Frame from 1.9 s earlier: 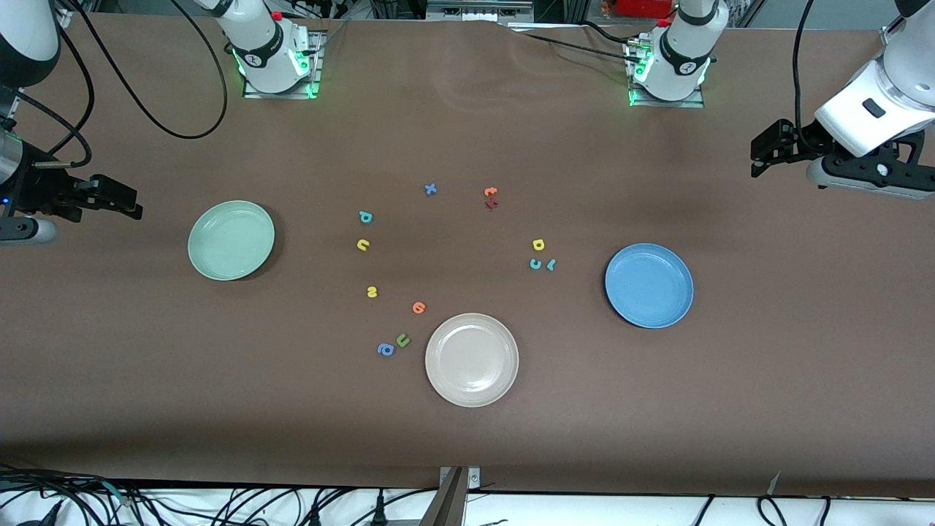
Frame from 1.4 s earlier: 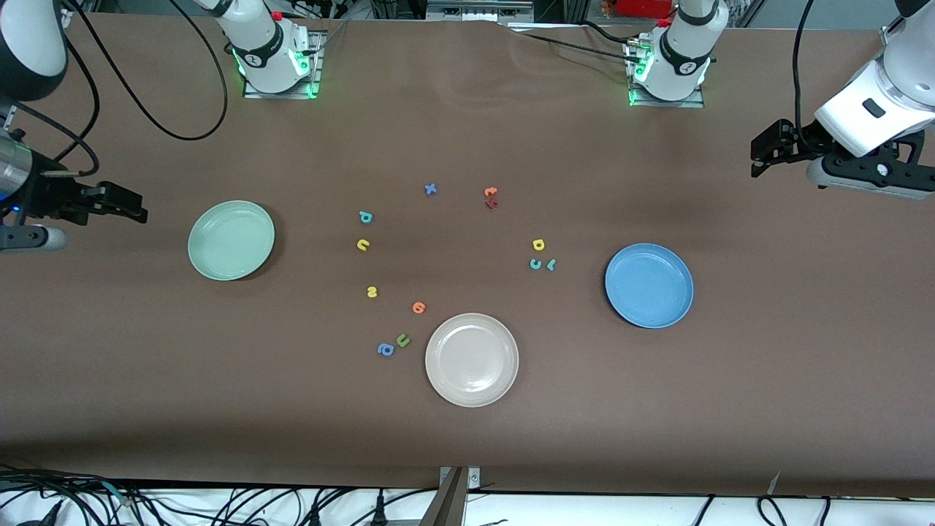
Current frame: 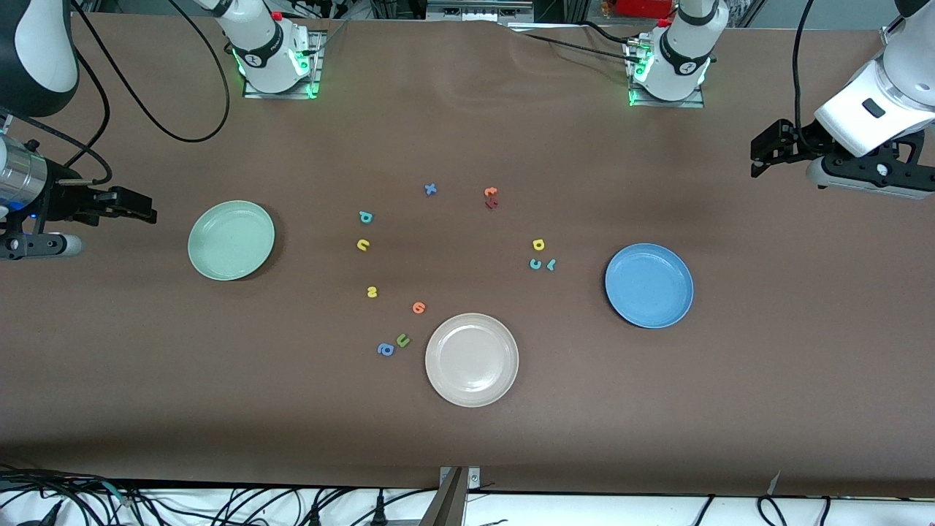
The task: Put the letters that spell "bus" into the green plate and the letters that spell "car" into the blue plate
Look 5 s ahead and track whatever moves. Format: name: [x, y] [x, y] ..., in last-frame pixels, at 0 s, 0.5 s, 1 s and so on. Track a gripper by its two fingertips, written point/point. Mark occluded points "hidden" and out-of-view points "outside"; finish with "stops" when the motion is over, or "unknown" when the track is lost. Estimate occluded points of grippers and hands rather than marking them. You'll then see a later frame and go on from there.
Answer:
robot's left gripper: [755, 172]/[816, 182] [755, 172]/[816, 182] [754, 172]/[815, 182] [754, 173]/[815, 183] [754, 173]/[814, 183] [749, 173]/[809, 184] [675, 189]/[727, 207] [582, 232]/[624, 252] [545, 261]/[576, 275] [544, 254]/[562, 263] [539, 255]/[556, 262]
robot's right gripper: [100, 221]/[153, 218] [101, 221]/[153, 218] [101, 221]/[153, 218] [101, 220]/[154, 217] [101, 219]/[154, 217] [102, 219]/[155, 217] [181, 212]/[232, 217] [301, 224]/[345, 235] [332, 222]/[369, 230] [347, 218]/[381, 224] [356, 215]/[378, 218]

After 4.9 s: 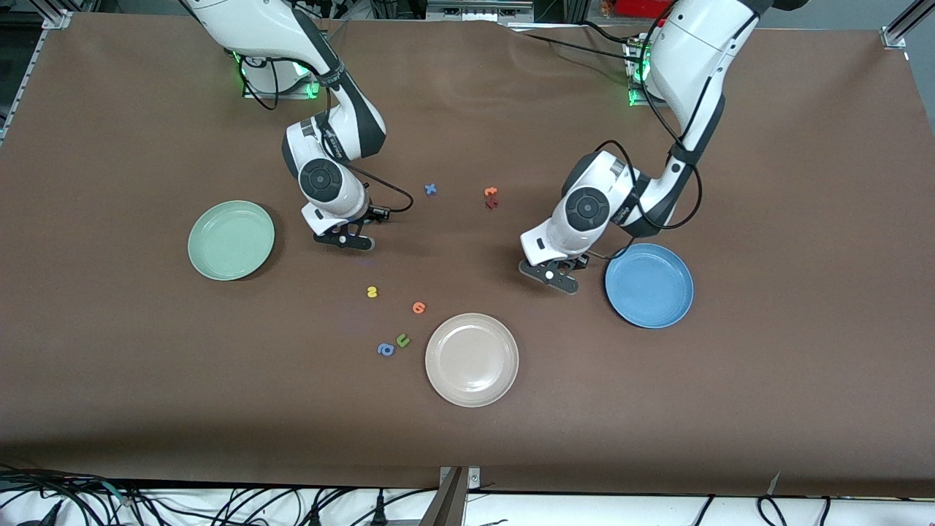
robot's left gripper: [541, 256]/[559, 263] [539, 258]/[555, 264] [549, 263]/[554, 265] [575, 269]/[581, 271] [633, 279]/[644, 283] [588, 262]/[624, 278] [532, 250]/[567, 268] [525, 256]/[548, 269] [525, 255]/[544, 266] [532, 260]/[541, 265] [565, 267]/[575, 272]
robot's right gripper: [355, 215]/[379, 219] [362, 216]/[374, 217] [359, 214]/[371, 215] [280, 219]/[294, 220] [210, 242]/[223, 242] [199, 246]/[212, 245] [190, 246]/[228, 244] [267, 238]/[306, 244] [340, 243]/[376, 250] [347, 247]/[381, 249] [354, 247]/[375, 248]

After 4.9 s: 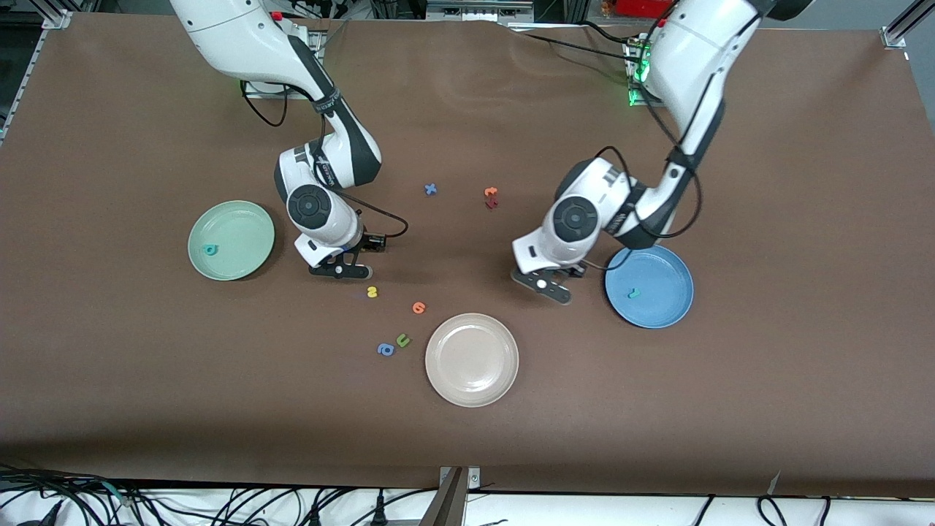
robot's left gripper: [545, 264]/[555, 269] [620, 281]/[631, 286] [594, 264]/[628, 278] [537, 236]/[576, 243] [523, 242]/[558, 244] [527, 241]/[546, 242] [532, 241]/[543, 241] [583, 250]/[595, 251] [625, 266]/[645, 270] [620, 259]/[663, 266] [661, 223]/[715, 225]
robot's right gripper: [353, 246]/[376, 248] [360, 247]/[370, 248] [351, 247]/[361, 247] [256, 246]/[268, 246] [222, 242]/[233, 242] [215, 238]/[228, 237] [211, 247]/[249, 246] [280, 267]/[319, 272] [337, 287]/[372, 297] [357, 292]/[387, 300] [363, 295]/[383, 300]

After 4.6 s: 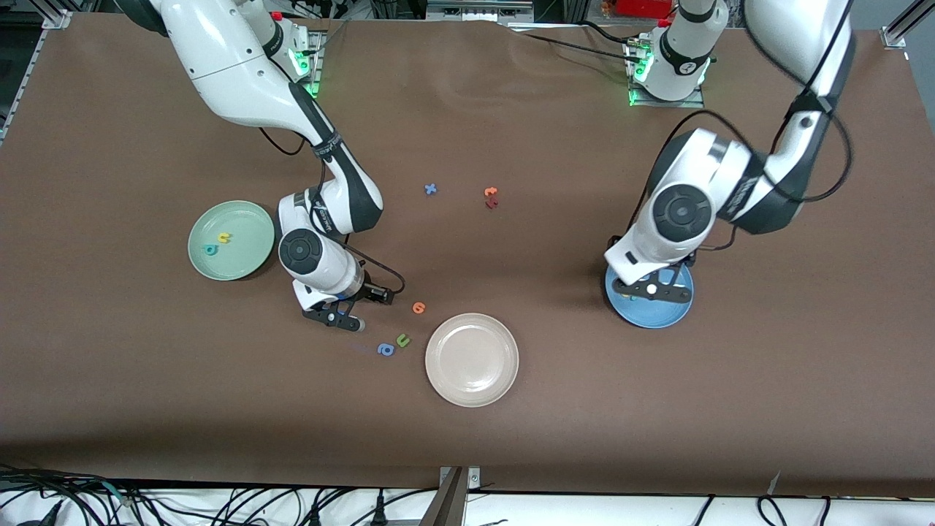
robot's left gripper: [624, 253]/[670, 259] [674, 214]/[730, 218] [745, 176]/[804, 184] [746, 167]/[805, 175] [752, 179]/[811, 187] [745, 178]/[805, 185] stops
robot's right gripper: [359, 293]/[385, 300] [365, 294]/[384, 299] [371, 292]/[387, 296] [373, 294]/[382, 296] [367, 293]/[376, 296] [296, 272]/[306, 274] [229, 249]/[239, 249] [236, 237]/[247, 237] [203, 239]/[242, 240] [144, 227]/[192, 227] [126, 223]/[177, 223]

